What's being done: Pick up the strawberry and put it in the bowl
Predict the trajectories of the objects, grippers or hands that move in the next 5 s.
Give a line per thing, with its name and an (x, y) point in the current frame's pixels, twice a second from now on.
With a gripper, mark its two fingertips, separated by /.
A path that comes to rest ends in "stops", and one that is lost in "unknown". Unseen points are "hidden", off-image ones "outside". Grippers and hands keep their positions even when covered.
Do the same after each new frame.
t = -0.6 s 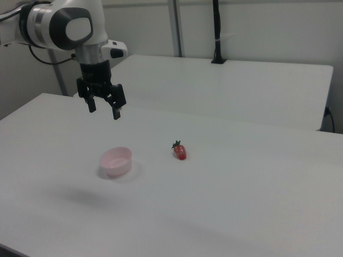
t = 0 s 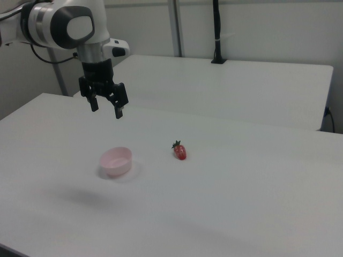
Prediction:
red strawberry: (180, 151) (180, 151) (180, 151) (180, 151) (180, 151) (180, 151) (183, 152) (183, 142) (166, 145) (148, 149) (139, 151)
gripper: (120, 117)/(98, 111) (120, 117)/(98, 110) (149, 119)/(128, 115) (184, 137)/(163, 137) (188, 147)/(168, 149) (189, 152)/(173, 154) (191, 152)/(180, 153) (191, 144)/(181, 145) (166, 121)/(154, 122) (129, 146)/(116, 146) (135, 146)/(122, 146)

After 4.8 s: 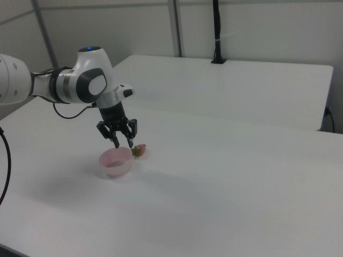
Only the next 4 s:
red strawberry: (139, 150) (140, 151) (140, 151) (141, 151) (141, 151) (131, 148) (120, 146) (116, 153) (115, 161)
gripper: (132, 146)/(119, 147) (142, 141)/(127, 139) (151, 148)/(136, 145) (149, 151)/(139, 149) (149, 150)/(140, 148) (147, 131)/(139, 130) (131, 138)/(122, 136) (128, 146)/(110, 143) (123, 132)/(101, 129)

